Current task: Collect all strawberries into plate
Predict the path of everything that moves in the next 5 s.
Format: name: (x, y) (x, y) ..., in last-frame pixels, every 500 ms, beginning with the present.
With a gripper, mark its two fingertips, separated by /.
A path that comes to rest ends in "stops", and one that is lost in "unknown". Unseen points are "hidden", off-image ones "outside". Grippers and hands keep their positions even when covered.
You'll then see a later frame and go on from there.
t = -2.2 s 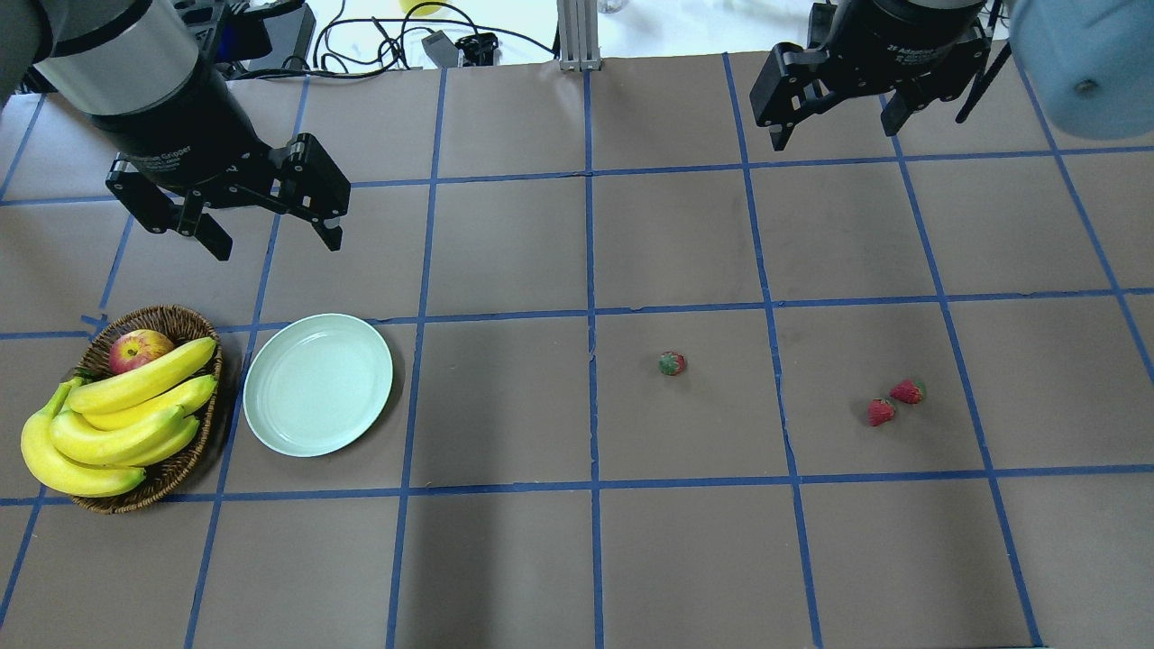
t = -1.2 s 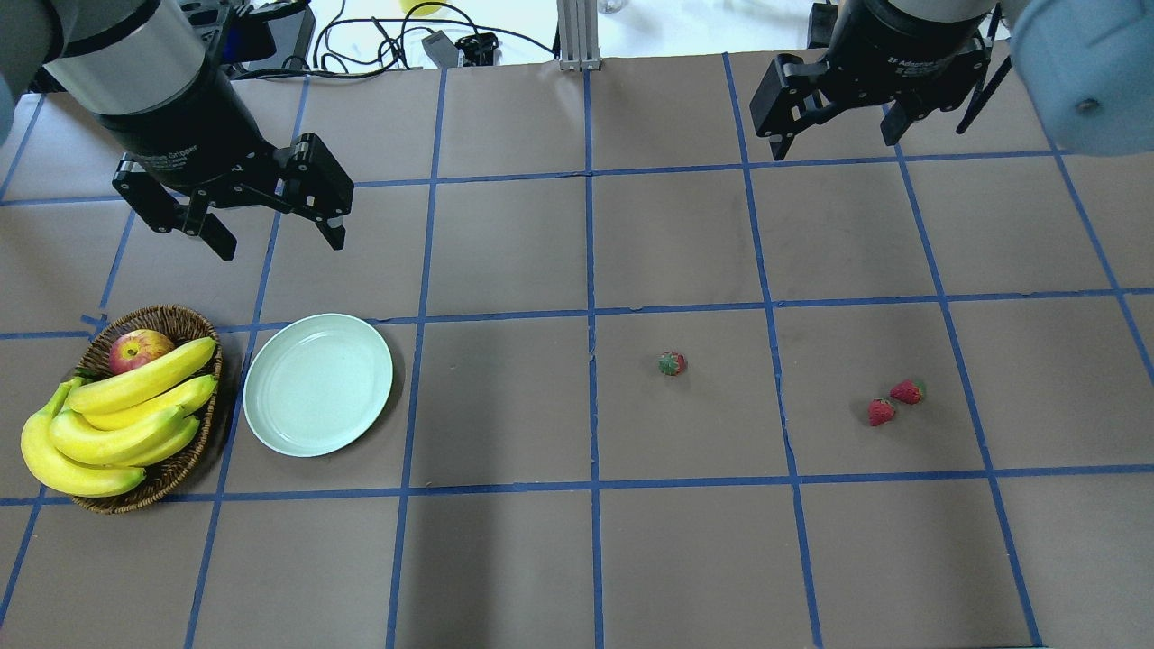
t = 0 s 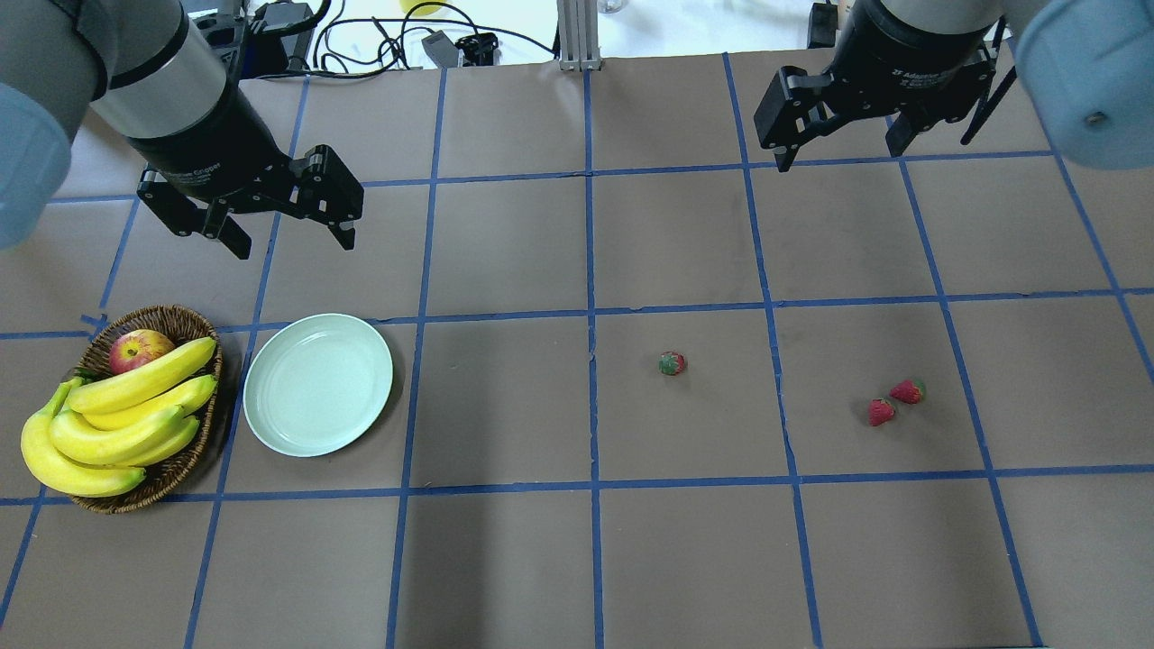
strawberry with green top: (673, 364) (673, 364) (673, 364) (673, 364) (673, 366) (673, 369) (663, 367) (620, 360) (561, 359) (530, 361) (536, 364)
robot's right gripper: (785, 160)/(887, 148) (782, 164)/(885, 152) (712, 183)/(802, 181) (653, 279)/(725, 282) (653, 342)/(716, 347) (664, 362)/(692, 364) (655, 361)/(676, 363) (589, 354)/(610, 359) (520, 350)/(541, 356) (509, 344)/(541, 353) (518, 323)/(582, 334)

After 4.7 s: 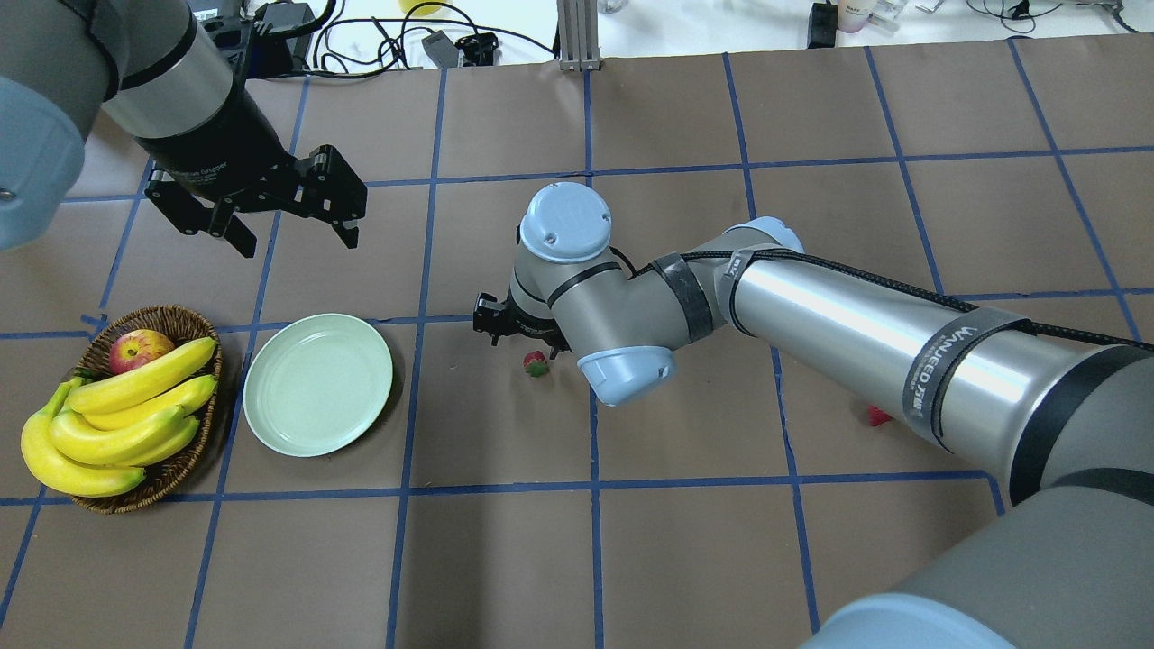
red strawberry: (880, 413) (880, 413) (880, 413) (880, 413) (880, 413) (880, 413) (883, 411) (761, 398) (630, 385) (519, 374) (508, 380)
robot's right gripper: (502, 339)/(549, 351) (554, 309)/(619, 316) (676, 296)/(745, 295) (778, 334)/(851, 329) (828, 386)/(901, 391) (850, 404)/(916, 415) (872, 409)/(896, 413) (823, 361)/(847, 364) (645, 356)/(668, 360) (501, 372)/(523, 377) (484, 377)/(506, 382)

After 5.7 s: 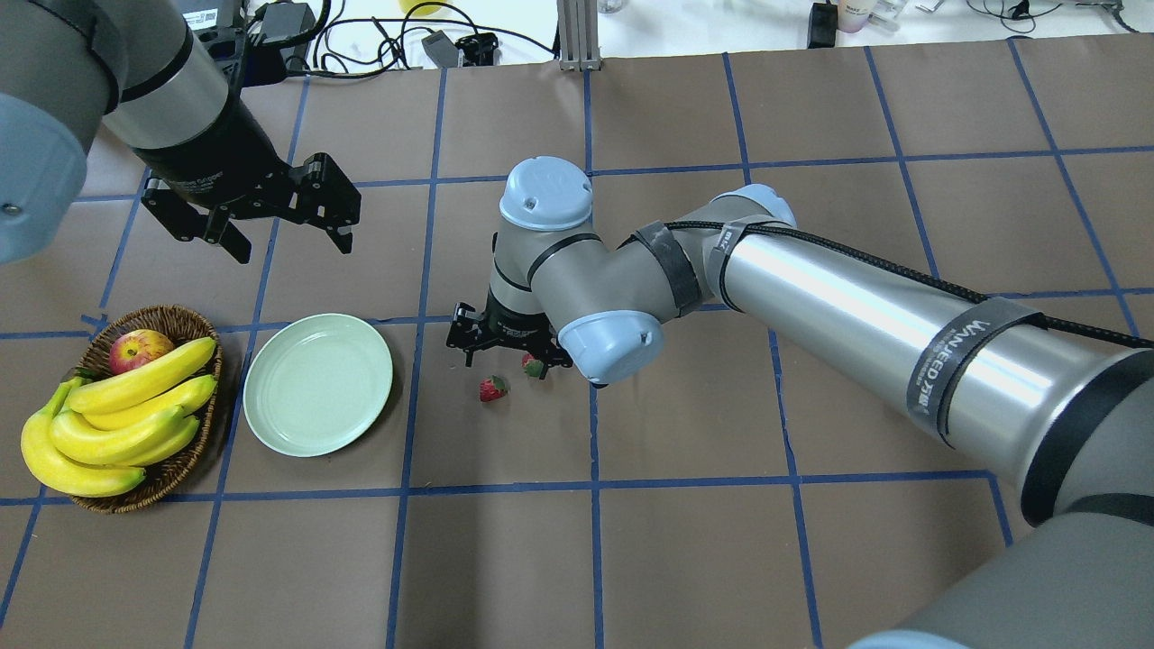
red strawberry: hidden hidden (907, 391) (907, 391) (907, 391) (910, 393) (870, 386) (745, 367) (588, 357) (529, 341) (510, 332)
robot's right gripper: (474, 359)/(540, 372) (557, 307)/(626, 314) (696, 300)/(765, 298) (835, 334)/(903, 323) (872, 386)/(938, 375) (882, 396)/(924, 389) (878, 392)/(906, 389) (723, 357)/(752, 360) (578, 353)/(605, 361) (510, 332)/(537, 340) (499, 329)/(525, 336)

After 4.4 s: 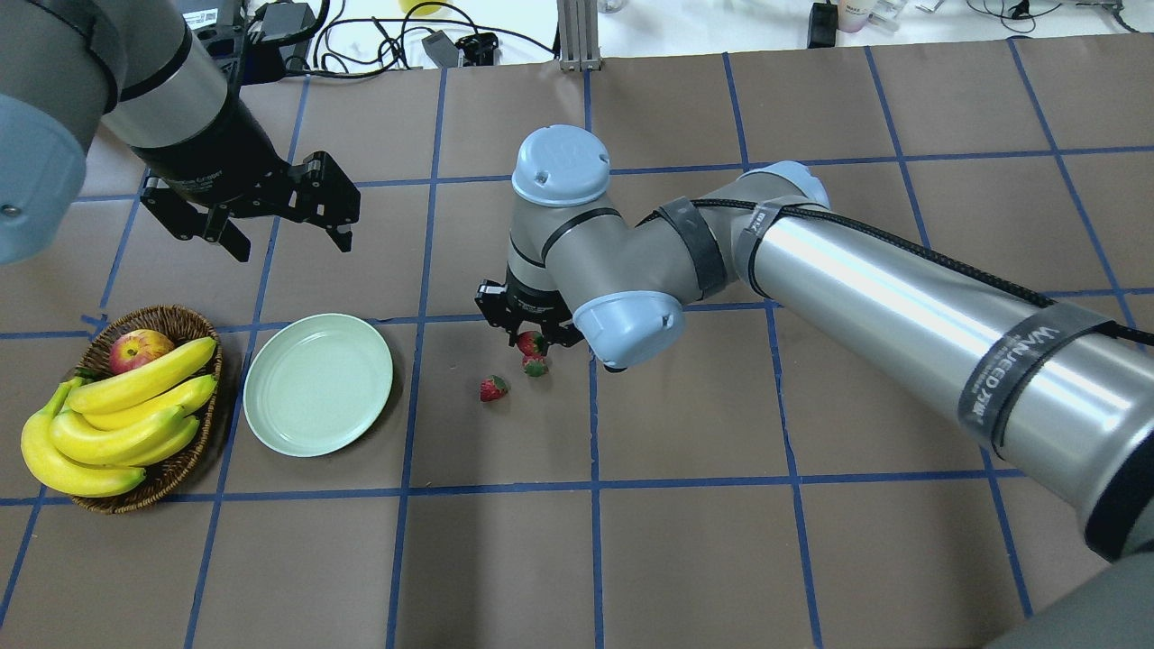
red strawberry: (532, 343) (512, 333) (510, 341) (509, 352) (501, 346) stops
robot's left gripper: (258, 260)/(349, 249) (259, 261)/(350, 250) (259, 260)/(351, 250) (260, 261)/(351, 250) (253, 261)/(344, 251) (250, 261)/(341, 251) (279, 276)/(364, 266) (357, 286)/(429, 278) (420, 286)/(485, 281) (452, 302)/(513, 301) (461, 318)/(519, 317)
robot's right gripper: (517, 340)/(544, 348) (498, 326)/(524, 334) (501, 343)/(527, 351) (493, 346)/(530, 357) (482, 327)/(544, 344) (540, 285)/(611, 298) (698, 229)/(782, 230) (809, 171)/(907, 165) (825, 138)/(931, 132) (816, 169)/(923, 161) (805, 176)/(910, 167)

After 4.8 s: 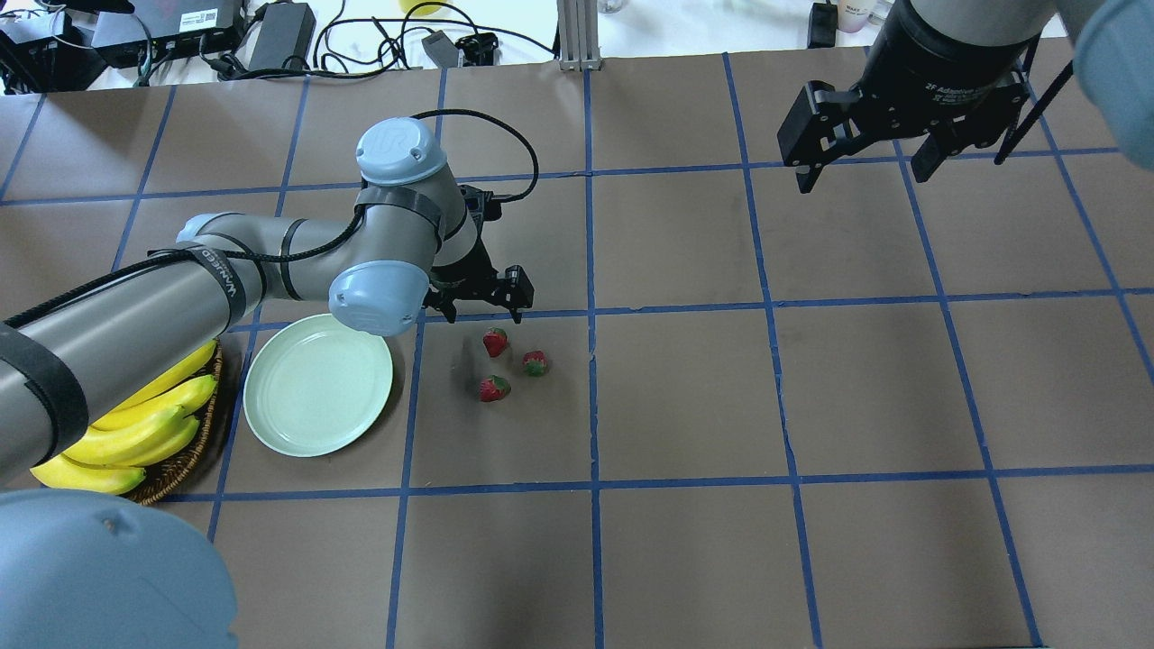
red strawberry: (496, 341) (493, 343) (490, 344) (478, 328) (400, 293) (312, 307) (280, 355) (285, 389) (281, 402) stops
robot's left gripper: (459, 314)/(519, 313) (464, 328)/(517, 328) (476, 338)/(506, 339) (476, 321)/(496, 322) (398, 276)/(420, 277) (309, 301)/(330, 301) (279, 354)/(299, 353) (272, 352)/(322, 348) (358, 319)/(424, 310) (439, 333)/(505, 334) (456, 365)/(516, 377)

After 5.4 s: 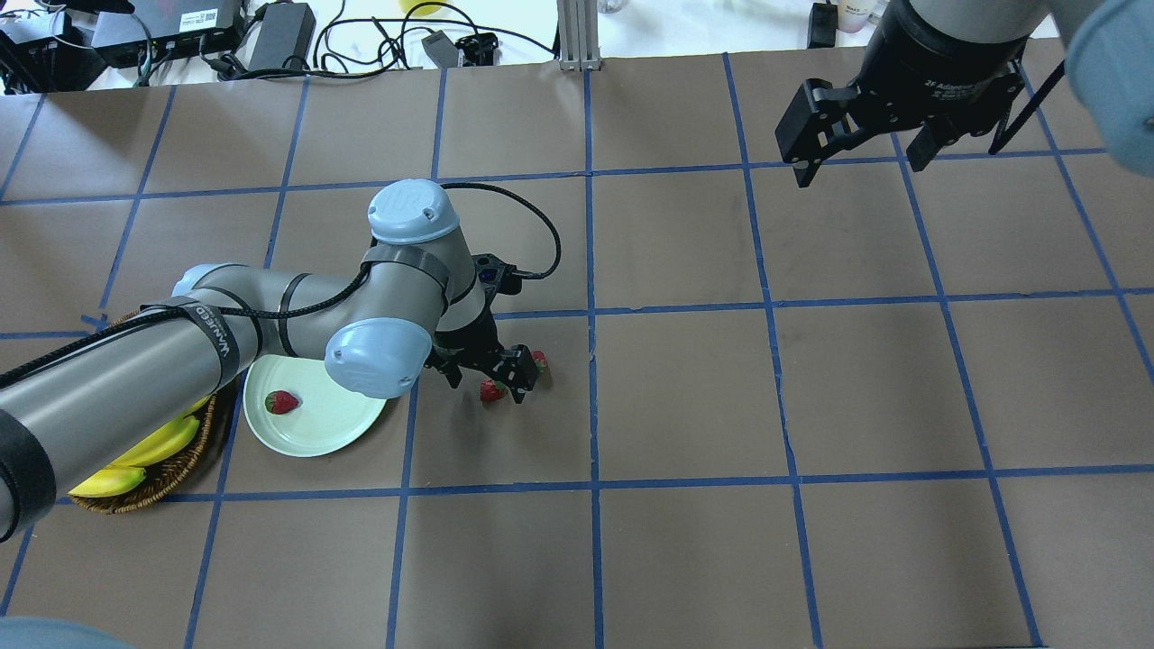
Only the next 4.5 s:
red strawberry: (492, 388) (493, 382) (494, 368) (436, 335) (364, 307) (313, 344) (309, 379) stops
robot's left gripper: (464, 380)/(522, 392) (480, 388)/(521, 397) (494, 369)/(514, 373) (453, 319)/(474, 322) (354, 315)/(374, 320) (311, 340)/(331, 344) (288, 332)/(339, 343) (350, 315)/(414, 314) (455, 313)/(519, 302) (507, 333)/(570, 324)

